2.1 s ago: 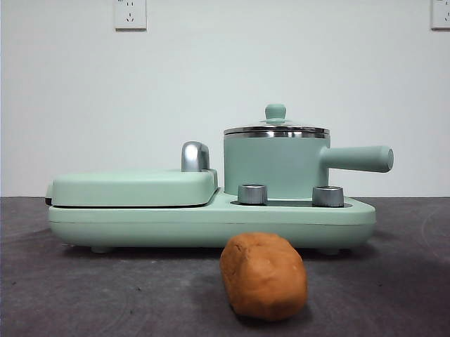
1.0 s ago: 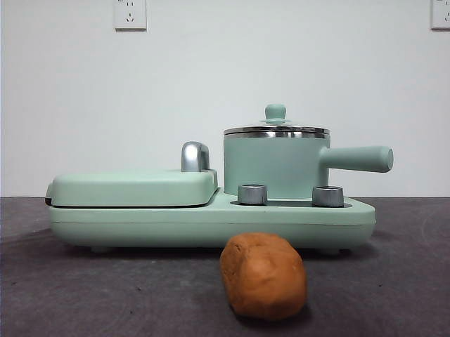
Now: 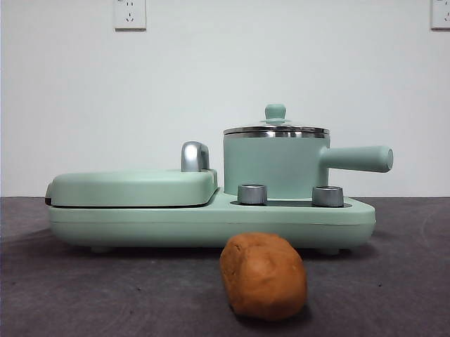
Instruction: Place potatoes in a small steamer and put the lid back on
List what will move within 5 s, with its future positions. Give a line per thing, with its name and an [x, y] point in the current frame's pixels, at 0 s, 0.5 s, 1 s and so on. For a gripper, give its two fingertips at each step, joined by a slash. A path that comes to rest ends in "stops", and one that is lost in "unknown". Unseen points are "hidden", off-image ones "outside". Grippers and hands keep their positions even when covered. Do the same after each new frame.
left gripper: outside outside outside [209, 25]/[255, 5] [248, 64]/[299, 38] [254, 107]/[303, 95] [255, 122]/[299, 113] [259, 121]/[293, 115] [261, 120]/[290, 115] [261, 121]/[290, 116] [261, 122]/[290, 119]

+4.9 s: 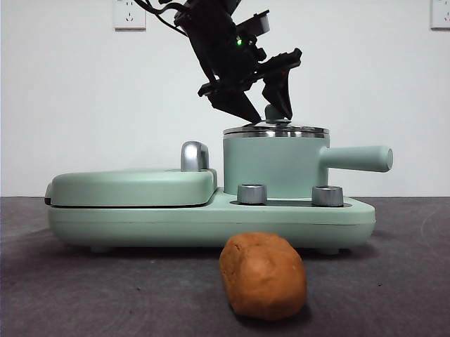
glass lid with green knob: [276, 125] [276, 122] [266, 109] [240, 53] [169, 9] [128, 8] [122, 11] stops
orange-brown potato: [264, 277] [264, 277] [264, 277] [264, 277] [264, 277] [264, 277] [263, 258] [262, 164] [276, 95] [277, 136] hidden
left gripper: [260, 123]/[290, 119] [264, 119]/[289, 117] [257, 98]/[280, 99] [230, 39]/[253, 37] outside outside outside outside outside outside outside
right gripper: outside outside outside outside [333, 58]/[397, 103] [250, 162]/[330, 182] [222, 253]/[305, 251] [235, 163]/[293, 158] [258, 94]/[295, 95] [262, 132]/[289, 133] [262, 133]/[294, 135]

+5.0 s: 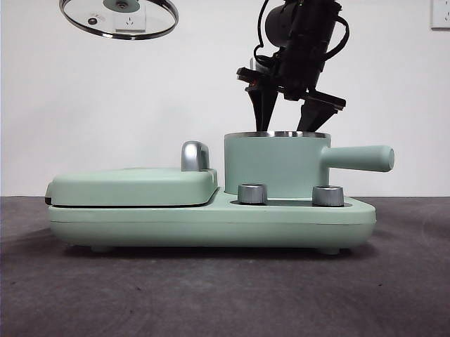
glass lid with green knob: [119, 13] [141, 23] [199, 10] [255, 53] [276, 98] [277, 117] [274, 118] [275, 121] [277, 124] stops
left gripper: outside [131, 8]/[154, 5] outside [256, 46]/[280, 44] [267, 88]/[291, 88] [268, 111]/[291, 110] [264, 112]/[287, 112] [265, 115]/[288, 115] [268, 119]/[291, 118] [265, 121]/[306, 118] [221, 34]/[267, 15]
right gripper: [262, 139]/[294, 140] [272, 8]/[305, 22] outside outside outside outside outside outside outside outside outside

